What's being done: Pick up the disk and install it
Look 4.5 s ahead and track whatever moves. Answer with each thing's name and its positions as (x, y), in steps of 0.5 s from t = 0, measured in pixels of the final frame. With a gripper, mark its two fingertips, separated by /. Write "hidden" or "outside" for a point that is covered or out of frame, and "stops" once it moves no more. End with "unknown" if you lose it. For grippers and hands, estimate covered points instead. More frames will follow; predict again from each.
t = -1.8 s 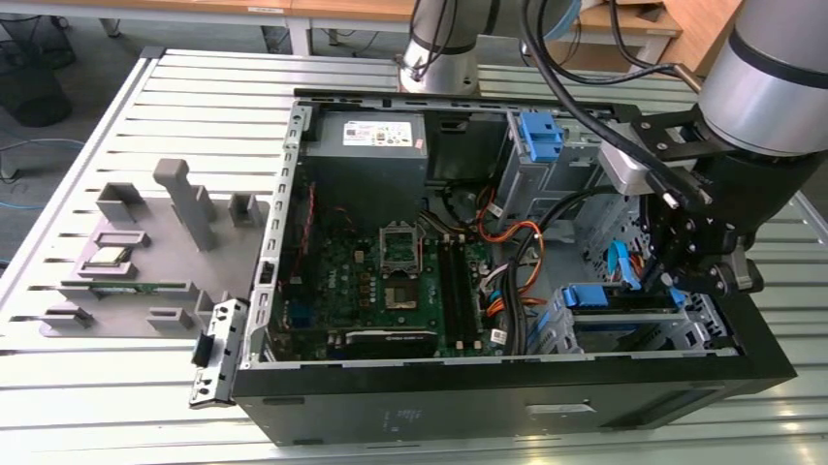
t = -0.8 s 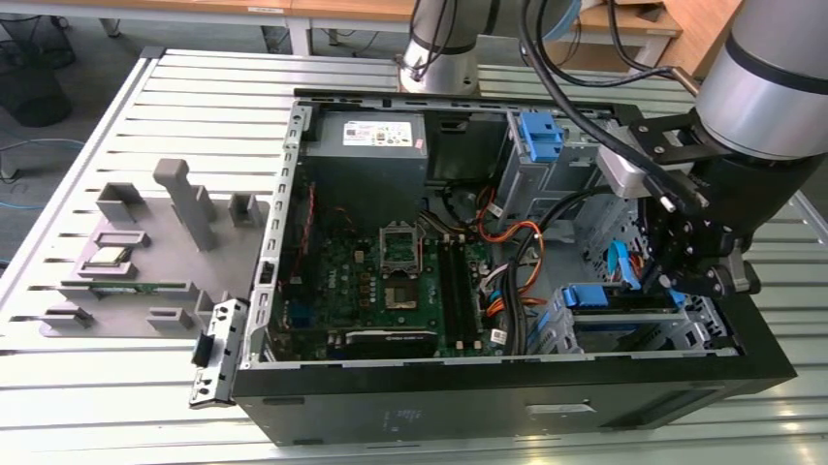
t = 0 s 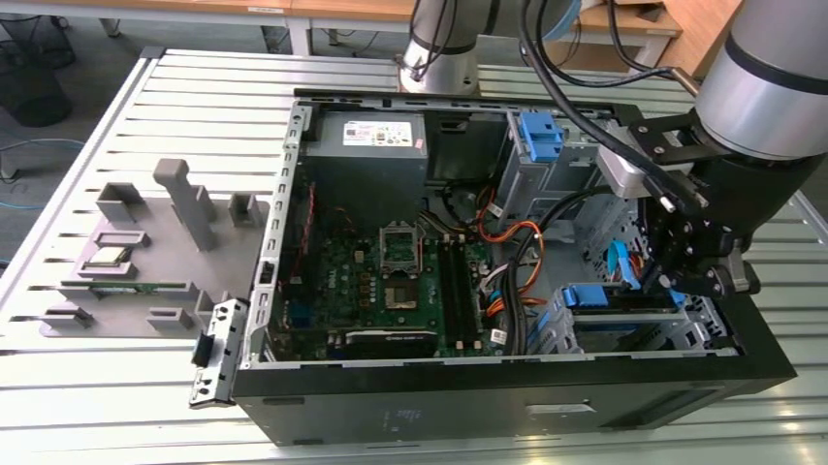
gripper: (659, 280)/(663, 286) (658, 277)/(665, 289) (662, 271)/(670, 284) (666, 267)/(674, 280) (666, 266)/(674, 279) (653, 268)/(661, 281) (646, 269)/(653, 282) (645, 269)/(653, 282) (646, 263)/(654, 277) (649, 255)/(657, 269)

